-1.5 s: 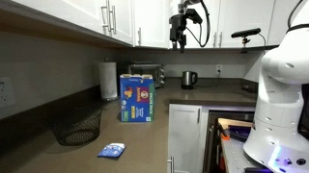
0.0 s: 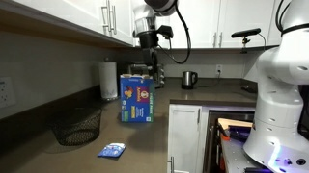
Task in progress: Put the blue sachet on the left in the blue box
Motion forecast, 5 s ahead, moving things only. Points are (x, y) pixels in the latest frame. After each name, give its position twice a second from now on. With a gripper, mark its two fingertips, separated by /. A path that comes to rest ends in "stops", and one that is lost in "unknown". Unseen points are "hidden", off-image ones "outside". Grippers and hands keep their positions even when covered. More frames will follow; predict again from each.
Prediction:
blue sachet: (113, 150) (113, 150) (113, 150) (113, 150) (113, 150) (113, 150) (113, 150) (113, 150) (115, 146) (118, 138) (126, 117)
black robot gripper: (151, 76)/(156, 73) (149, 86)/(154, 81) (148, 95)/(152, 90) (146, 108)/(149, 102) (143, 132)/(143, 123) (134, 141)/(135, 132) (124, 151)/(127, 141) (117, 157)/(120, 148) (118, 151)/(119, 146) (120, 142)/(120, 141) (128, 121)/(129, 120)

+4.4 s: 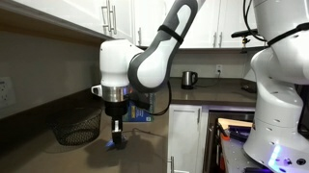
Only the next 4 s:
blue sachet: (116, 142) (125, 122) (133, 101) (139, 82) (140, 68) (141, 57) hidden hidden hidden
black robot gripper: (118, 147)/(119, 145) (127, 126)/(127, 124) (135, 105)/(135, 103) (141, 86)/(141, 85) (142, 72)/(143, 71) (142, 61)/(144, 60) (139, 65)/(143, 62) (136, 68)/(142, 65) (134, 71)/(141, 66)

